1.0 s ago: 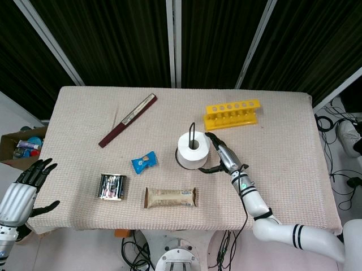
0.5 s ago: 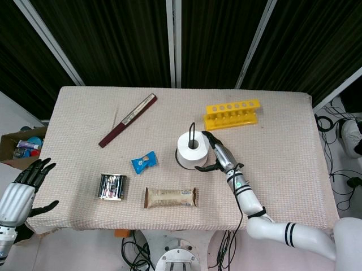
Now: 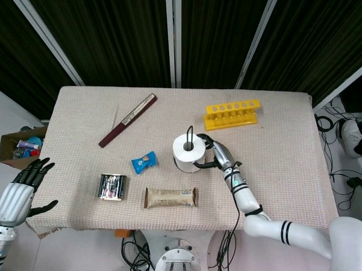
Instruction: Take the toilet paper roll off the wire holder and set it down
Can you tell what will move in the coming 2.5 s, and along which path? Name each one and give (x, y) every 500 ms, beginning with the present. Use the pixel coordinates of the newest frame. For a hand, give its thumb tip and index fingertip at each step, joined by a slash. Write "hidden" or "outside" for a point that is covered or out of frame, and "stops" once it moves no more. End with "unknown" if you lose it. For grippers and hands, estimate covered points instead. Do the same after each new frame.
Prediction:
white toilet paper roll: (189, 152) (187, 148) (195, 123) (235, 143) (239, 159) (239, 163)
right robot hand: (193, 163)/(196, 134) (193, 159)/(196, 129) (206, 147)/(216, 104) (241, 162)/(249, 128) (240, 175)/(249, 142) (271, 196)/(281, 160)

